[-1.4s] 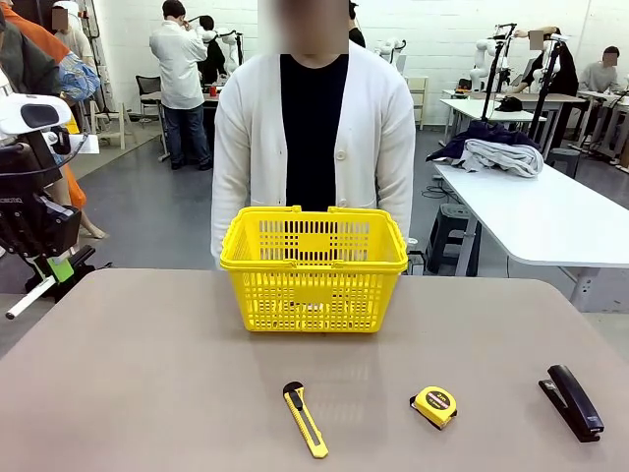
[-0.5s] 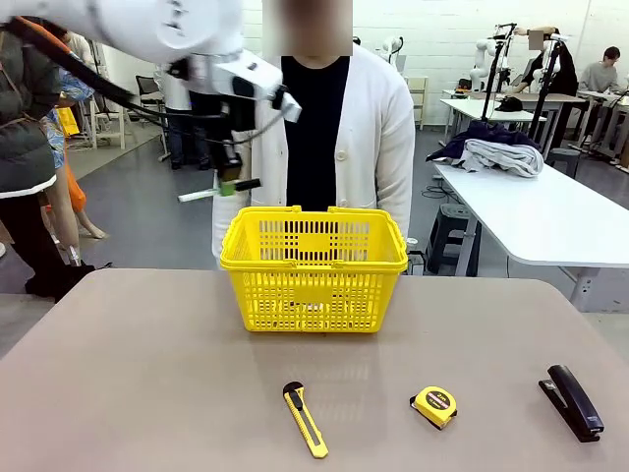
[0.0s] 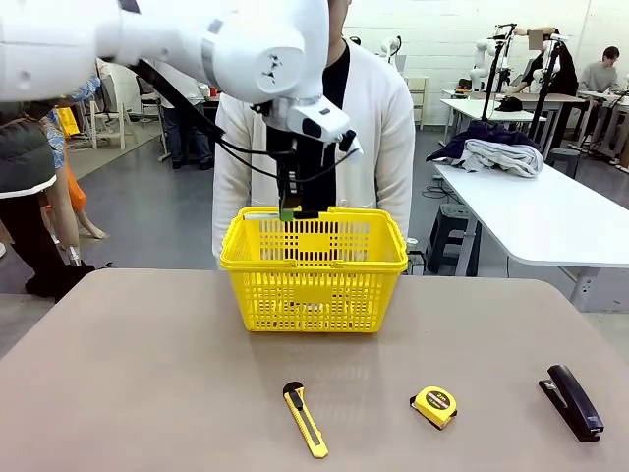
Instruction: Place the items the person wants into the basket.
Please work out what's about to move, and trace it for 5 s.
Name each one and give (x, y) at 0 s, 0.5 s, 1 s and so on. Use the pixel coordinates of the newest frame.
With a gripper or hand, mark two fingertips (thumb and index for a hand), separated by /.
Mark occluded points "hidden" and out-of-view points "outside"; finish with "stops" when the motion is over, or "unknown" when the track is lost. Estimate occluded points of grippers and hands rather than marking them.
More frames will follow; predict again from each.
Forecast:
white marker with black cap: (281, 215) (282, 232) (283, 248) (287, 273) (294, 306) stops
robot's left gripper: (286, 219)/(285, 215) (291, 240)/(291, 237) (290, 258)/(289, 255) (294, 270)/(292, 256) (298, 267)/(295, 254) (298, 265)/(295, 245) (296, 252)/(292, 232) (247, 211)/(235, 192) (126, 238)/(115, 213) (126, 265)/(111, 240) (128, 264)/(114, 240)

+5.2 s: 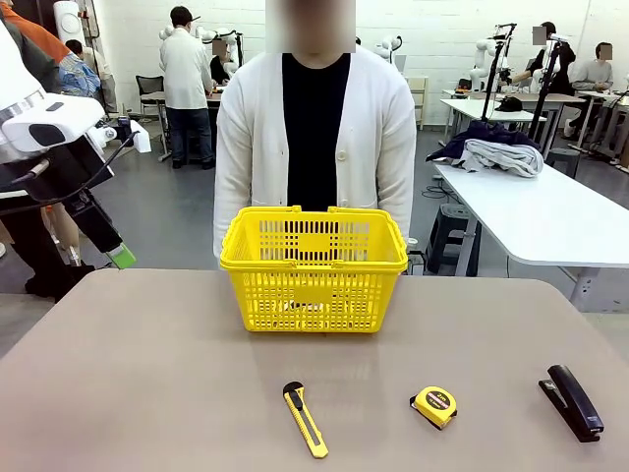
human hand on the left: outside outside outside outside outside outside (269, 172)/(285, 175) (281, 252)/(290, 275) (294, 324)/(296, 367) (296, 311)/(295, 353) (296, 310)/(295, 350)
robot's left gripper: (128, 264)/(113, 240) (49, 242)/(70, 228) outside outside outside outside outside outside outside outside outside

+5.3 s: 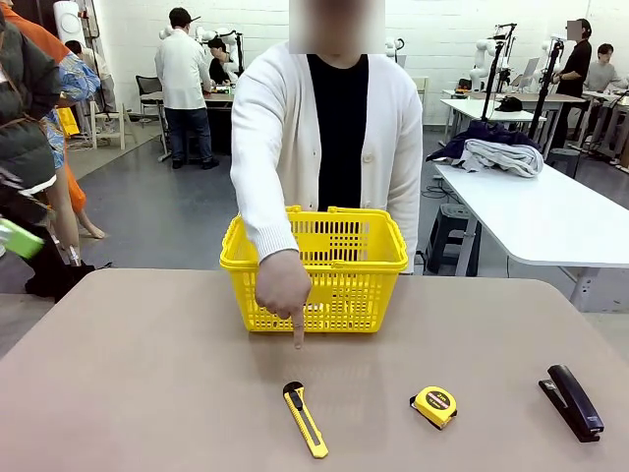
human hand on the left: (300, 308)/(299, 348) (299, 306)/(299, 345) (299, 304)/(299, 341) (306, 224)/(304, 244) outside outside outside outside outside outside outside
robot's left gripper: (26, 246)/(43, 218) (161, 343)/(146, 307) (253, 353)/(216, 328) (258, 353)/(221, 329) (260, 356)/(220, 333) (306, 395)/(248, 385) (314, 390)/(259, 388) (325, 388)/(272, 390) (328, 400)/(276, 402) (329, 402)/(278, 405) (316, 410)/(290, 412)

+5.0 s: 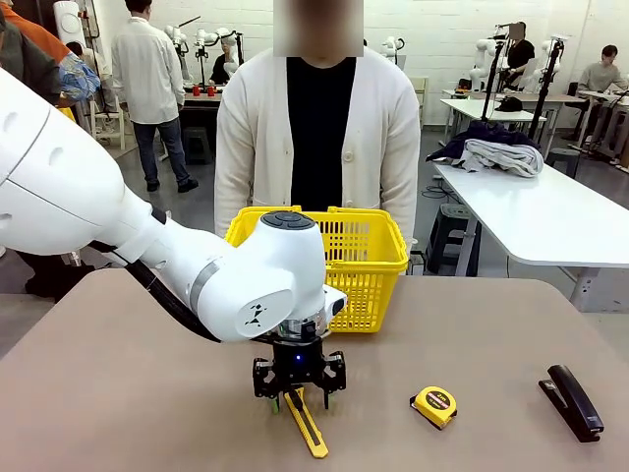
yellow utility knife: (306, 420) (307, 421) (304, 421) (291, 370) (277, 339) (262, 313) (253, 280) (267, 218) (308, 206) (304, 214) (304, 214)
robot's left gripper: (316, 410)/(290, 412) (307, 410)/(300, 411) (310, 408)/(295, 409) (310, 377)/(294, 376) (273, 283)/(254, 281) (268, 282)/(249, 280) (271, 274)/(252, 272) (285, 221)/(277, 214) (321, 213)/(318, 204) (318, 222)/(316, 214) (316, 222)/(315, 214)

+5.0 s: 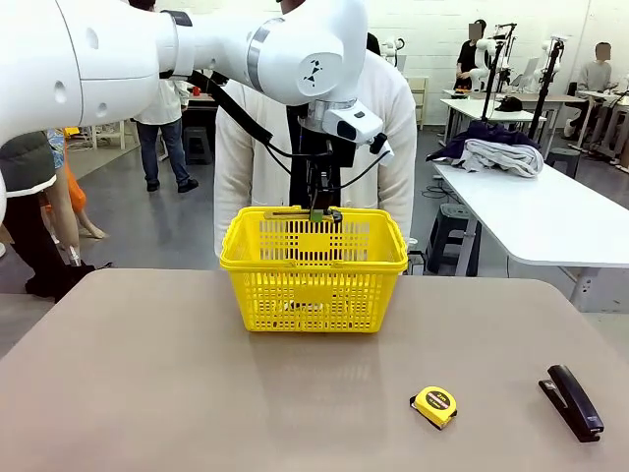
yellow utility knife: (304, 214) (306, 222) (304, 245) (304, 257) (305, 269) (306, 285) (307, 306) stops
robot's left gripper: (316, 222)/(315, 214) (318, 227)/(316, 219) (315, 248)/(315, 240) (314, 265)/(314, 258) (314, 273)/(314, 266) (319, 286)/(319, 268) (321, 284)/(321, 269) (322, 283)/(323, 262) (322, 280)/(322, 259) (310, 245)/(306, 222) (234, 254)/(222, 224)

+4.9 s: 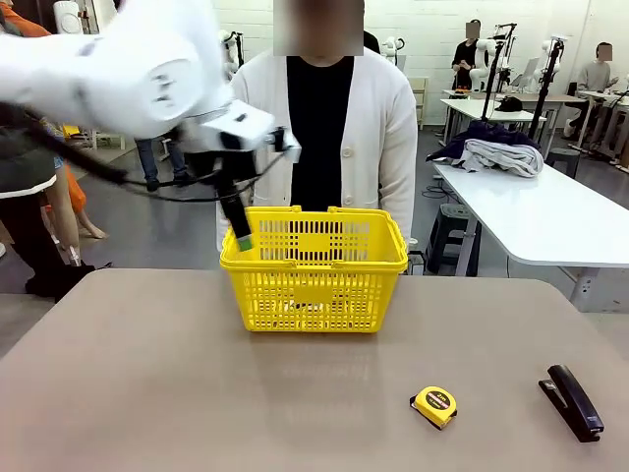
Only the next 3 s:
robot's left gripper: (253, 246)/(242, 217) (209, 283)/(197, 253) (211, 288)/(200, 261) (209, 289)/(198, 262) (205, 273)/(198, 249) (84, 227)/(97, 205) outside/(2, 211)

